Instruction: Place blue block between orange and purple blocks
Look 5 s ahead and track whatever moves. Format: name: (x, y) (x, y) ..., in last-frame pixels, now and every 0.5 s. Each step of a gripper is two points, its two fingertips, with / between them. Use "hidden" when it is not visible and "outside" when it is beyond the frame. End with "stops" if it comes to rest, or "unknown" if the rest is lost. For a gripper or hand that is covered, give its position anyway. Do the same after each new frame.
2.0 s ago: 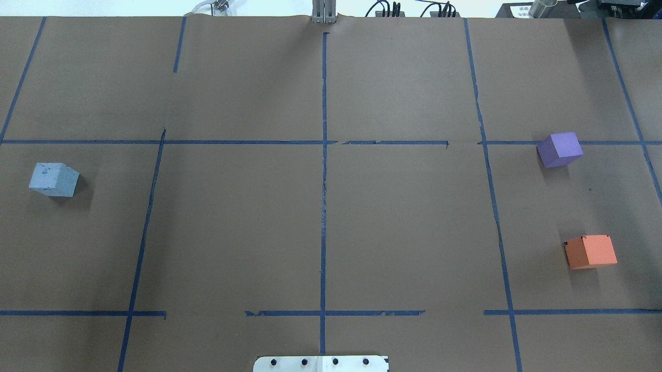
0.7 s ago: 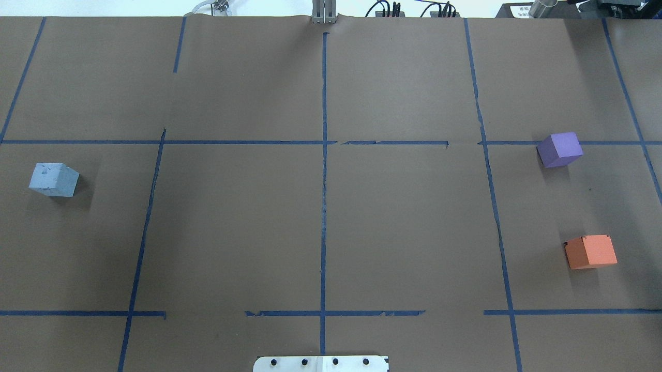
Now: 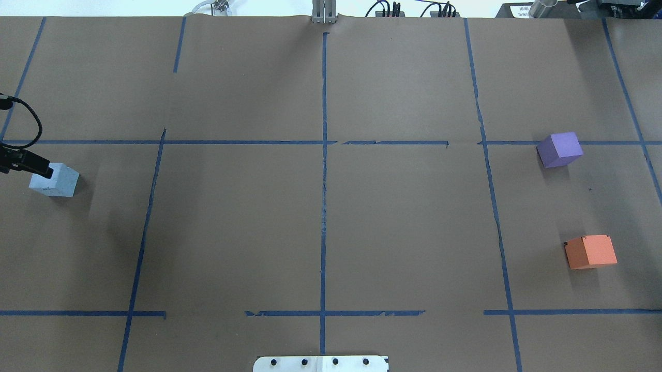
light blue block: (54, 180) (54, 180) (54, 180) (69, 175) (135, 152) (208, 151) (290, 179) (316, 188) stops
robot's left gripper: (11, 168)/(50, 173) (27, 178)/(65, 181) (39, 182)/(76, 186) (56, 179)/(79, 182) (98, 131)/(124, 134) (214, 162)/(241, 163) (293, 190)/(317, 189) (308, 198)/(332, 197) (292, 184)/(330, 182) (229, 140)/(271, 143) (81, 117)/(124, 128)

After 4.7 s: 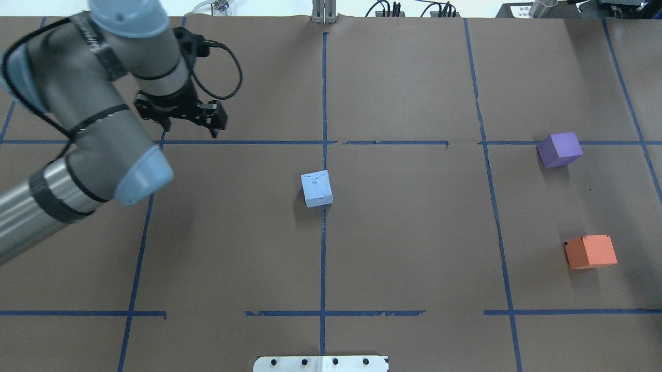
light blue block: (317, 188) (317, 188) (317, 188) (317, 188) (317, 188) (317, 188) (317, 188) (315, 187) (325, 179) (377, 160) (485, 155)
robot's left gripper: (174, 128)/(217, 135) (0, 110)/(44, 123) outside outside stops
robot's right gripper: outside (643, 142)/outside (534, 132)/(575, 127) (420, 158)/(461, 152) (335, 170)/(376, 165) (300, 174)/(339, 169) (298, 188)/(336, 182) (301, 193)/(336, 187) (303, 181)/(326, 177) (363, 160)/(388, 157) (474, 154)/(499, 148)

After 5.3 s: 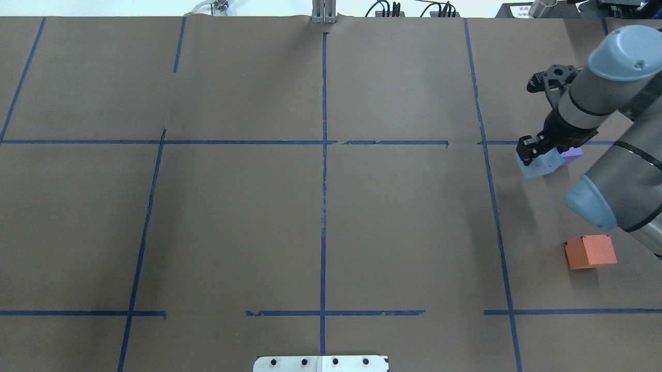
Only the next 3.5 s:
light blue block: (539, 160) (569, 180) (574, 192) (570, 200) stops
robot's right gripper: (523, 161)/(548, 155) (559, 181)/(584, 179) (561, 191)/(586, 191) (555, 199)/(583, 198) (566, 187)/(604, 183) outside outside outside

